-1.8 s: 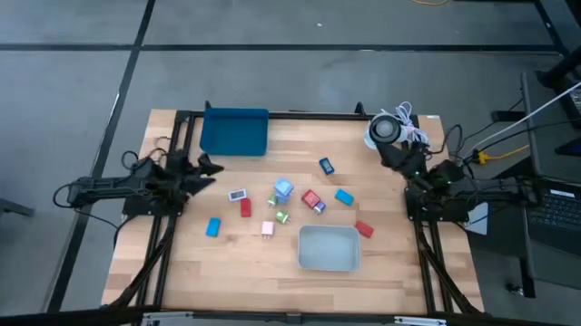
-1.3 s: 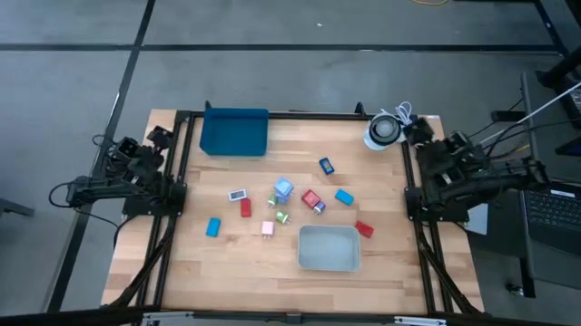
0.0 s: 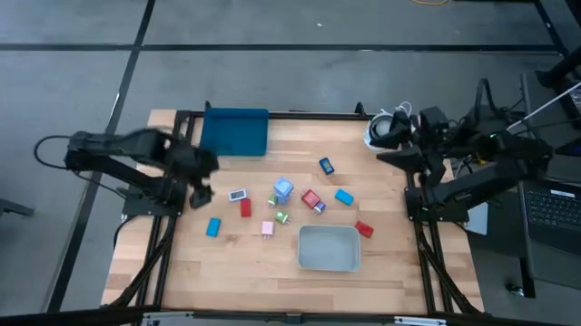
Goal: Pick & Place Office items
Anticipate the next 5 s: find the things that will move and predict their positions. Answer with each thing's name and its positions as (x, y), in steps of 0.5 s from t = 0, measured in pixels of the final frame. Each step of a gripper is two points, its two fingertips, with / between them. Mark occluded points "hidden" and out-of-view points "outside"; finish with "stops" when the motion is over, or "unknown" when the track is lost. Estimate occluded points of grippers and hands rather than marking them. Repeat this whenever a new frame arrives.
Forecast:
white eraser: (237, 195) (237, 195) (237, 195) (237, 195) (237, 195) (237, 195) hidden (278, 209) (295, 223) (312, 238) (313, 252)
robot's left gripper: (208, 182)/(212, 197) (229, 197)/(236, 213) (231, 185)/(233, 203) (230, 188)/(233, 205) (233, 188)/(236, 204) (235, 194)/(237, 201) (251, 187)/(253, 195) (286, 218)/(285, 226) (311, 227)/(310, 237) (314, 229)/(313, 241) (305, 221)/(305, 234)
robot's right gripper: (375, 157)/(369, 144) (379, 151)/(376, 138) (386, 149)/(382, 134) (398, 160)/(391, 143) (405, 166)/(396, 149) (408, 165)/(399, 148) (411, 163)/(401, 145) (409, 165)/(399, 147) (415, 174)/(402, 155) (421, 182)/(407, 163) (420, 183)/(406, 164)

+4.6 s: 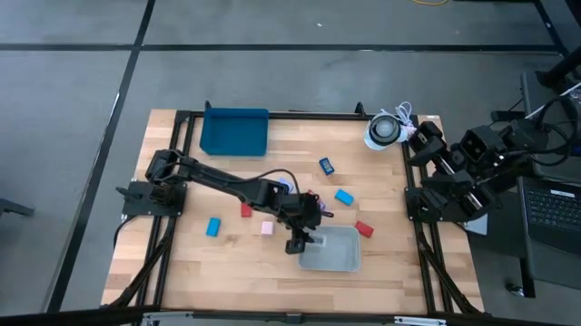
white eraser: (315, 241) (312, 254) stops
red eraser: (245, 207) (245, 207) hidden hidden hidden hidden hidden (277, 225) (295, 230) (313, 234) (314, 235)
robot's left gripper: (315, 230)/(314, 242) (295, 220)/(295, 233) (238, 219)/(249, 227) (238, 213)/(252, 215) (239, 208)/(255, 210) (239, 210)/(252, 212) (248, 213)/(255, 217) (267, 228)/(269, 237) (306, 213)/(305, 223) (310, 235)/(308, 244) (311, 233)/(309, 243)
robot's right gripper: (421, 182)/(407, 163) (419, 184)/(405, 164) (420, 183)/(406, 164) (426, 188)/(411, 168) (430, 187)/(415, 167) (433, 185)/(418, 164) (436, 187)/(420, 166) (439, 189)/(423, 167) (435, 193)/(419, 171) (433, 194)/(417, 172) (425, 201)/(410, 179)

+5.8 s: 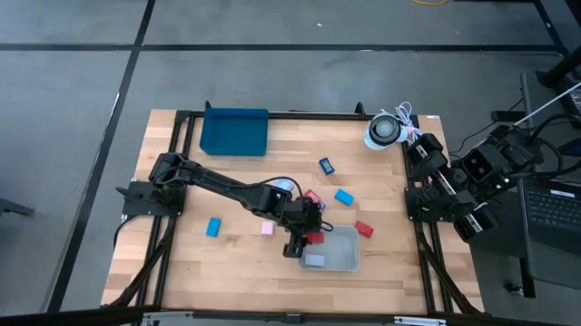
teal eraser: (213, 226) (213, 226) (213, 226) hidden hidden hidden (239, 220) (295, 212) (316, 226) (320, 237) (322, 243)
robot's left gripper: (313, 229)/(311, 243) (274, 222)/(274, 235) (223, 227)/(234, 233) (210, 225)/(225, 228) (207, 226)/(222, 230) (209, 228)/(220, 231) (243, 224)/(249, 228) (300, 214)/(301, 222) (318, 224)/(317, 233) (319, 237)/(317, 246) (319, 237)/(317, 246)
robot's right gripper: (425, 201)/(410, 178) (429, 205)/(413, 182) (434, 207)/(417, 183) (439, 202)/(423, 179) (437, 199)/(421, 175) stops

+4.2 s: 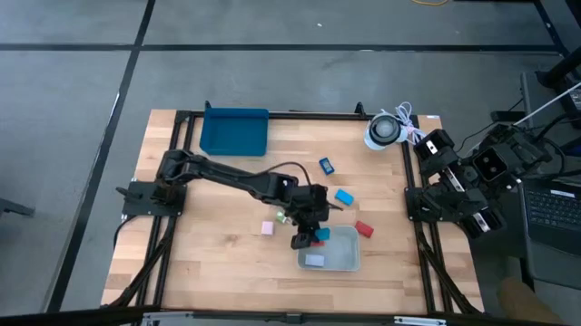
teal eraser: (320, 235) (320, 239) (324, 245) (329, 251) (332, 255) stops
robot's left gripper: (319, 233)/(318, 242) (319, 237)/(317, 246) (319, 236)/(318, 246) (320, 233)/(319, 244) (295, 199)/(297, 211) (286, 211)/(286, 222) (273, 174)/(273, 187) (254, 173)/(255, 185) (247, 179)/(247, 191) (242, 188)/(241, 200) (242, 185)/(243, 197)
robot's right gripper: (436, 196)/(421, 172) (435, 195)/(421, 172) (435, 196)/(421, 172) (436, 195)/(421, 172) (433, 193)/(419, 170) (429, 184)/(417, 162) (362, 171)/(360, 158) (322, 192)/(327, 184) (314, 216)/(320, 206) (336, 199)/(345, 192) (348, 202)/(355, 193)

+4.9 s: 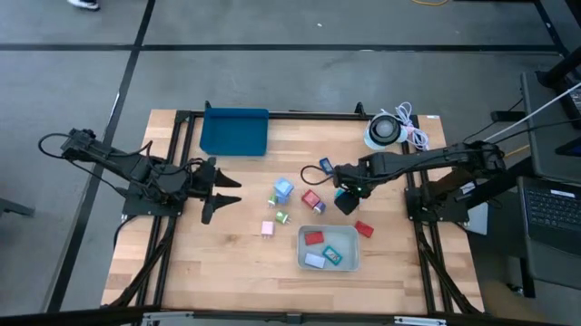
teal eraser: (344, 197) (344, 197) (344, 197) (344, 197) (344, 197) (335, 196) (323, 195) hidden (341, 248) stops
light blue charger: (283, 187) (283, 187) (283, 187) (283, 187) (283, 187) (271, 186) (243, 185) (228, 186) stops
robot's left gripper: (242, 186)/(242, 199) (243, 181)/(244, 192) (244, 176)/(246, 186) (245, 172)/(247, 182) (245, 174)/(247, 184) (245, 175)/(247, 184) (246, 178)/(246, 188) (246, 181)/(246, 192) (246, 183)/(245, 194) (247, 180)/(246, 190) (246, 176)/(247, 186)
robot's right gripper: (348, 202)/(356, 194) (340, 195)/(347, 185) (344, 204)/(354, 189) (343, 206)/(350, 194) (345, 208)/(351, 198) (340, 208)/(345, 201) (329, 220)/(334, 211) (338, 246)/(345, 238) (372, 234)/(381, 221) (378, 241)/(383, 227) (371, 236)/(376, 222)

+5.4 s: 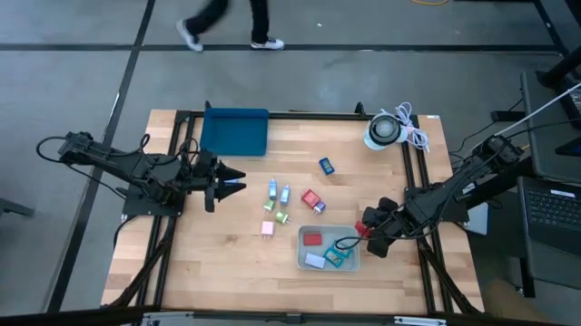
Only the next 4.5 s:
red eraser: (364, 229) (364, 229) (364, 229) (359, 230) (350, 232) (340, 233) (330, 254) stops
robot's right gripper: (367, 238)/(371, 224) (365, 239)/(370, 225) (367, 237)/(371, 226) (368, 233)/(374, 225) (382, 224)/(388, 217) (347, 235)/(353, 227) (331, 255)/(337, 245) (327, 242)/(337, 231) (319, 184)/(332, 178) (325, 161)/(338, 156)

